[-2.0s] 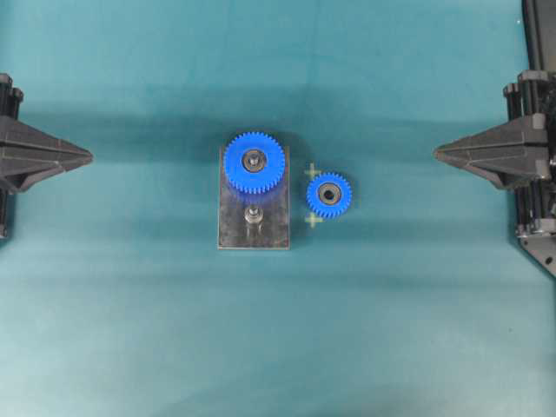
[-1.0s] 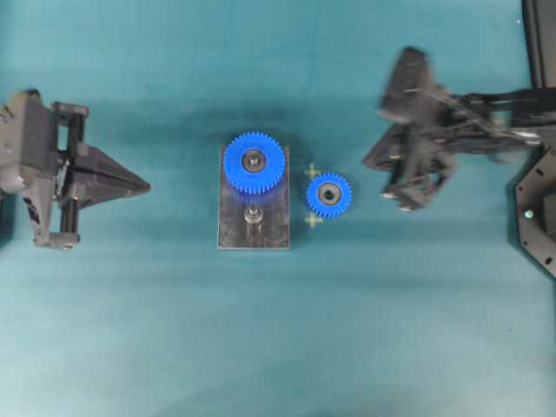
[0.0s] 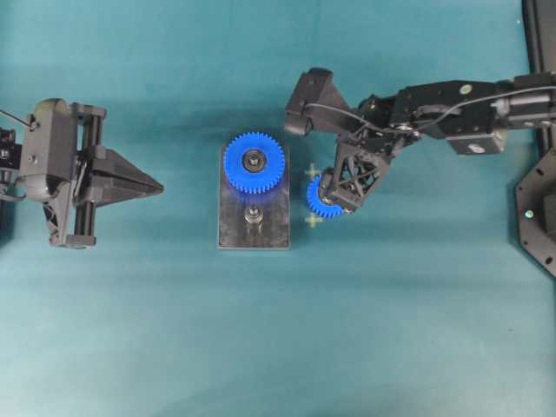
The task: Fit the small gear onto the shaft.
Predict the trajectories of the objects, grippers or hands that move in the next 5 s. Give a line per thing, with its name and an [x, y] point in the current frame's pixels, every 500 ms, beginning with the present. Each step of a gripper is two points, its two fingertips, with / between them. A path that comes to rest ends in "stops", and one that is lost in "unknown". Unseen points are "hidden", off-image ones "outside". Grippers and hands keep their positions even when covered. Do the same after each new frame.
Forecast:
small blue gear: [329, 195] [329, 195] [329, 195] [291, 201] [253, 207] stops
right gripper: [324, 186]/[337, 196] [324, 188]/[337, 197] [323, 189]/[336, 197] [285, 195]/[299, 202] [247, 201]/[260, 207] [247, 204]/[260, 210] [248, 204]/[261, 210] [248, 204]/[261, 210] [247, 203]/[260, 209] [239, 202]/[252, 209] [252, 202]/[264, 209]

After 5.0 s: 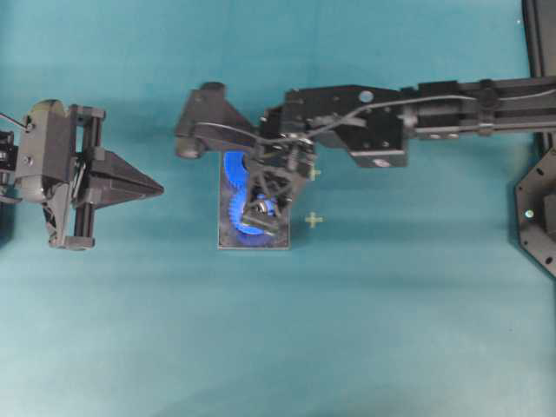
right gripper: [253, 202]/[265, 208] [260, 212]/[271, 220] [238, 209]/[251, 217] [239, 208]/[251, 216] [265, 182]/[276, 189] [252, 196]/[264, 204] [245, 200]/[257, 208] [254, 207]/[264, 215] [262, 213]/[272, 220] [262, 209]/[271, 216] [281, 205]/[286, 210]

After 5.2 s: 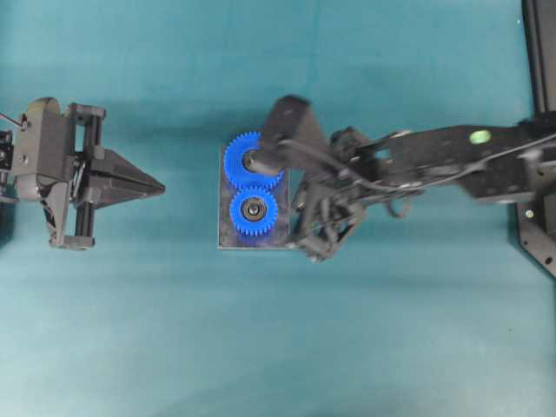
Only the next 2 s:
right gripper: [291, 204]/[293, 208] [298, 193]/[299, 196] [294, 191]/[295, 195] stops

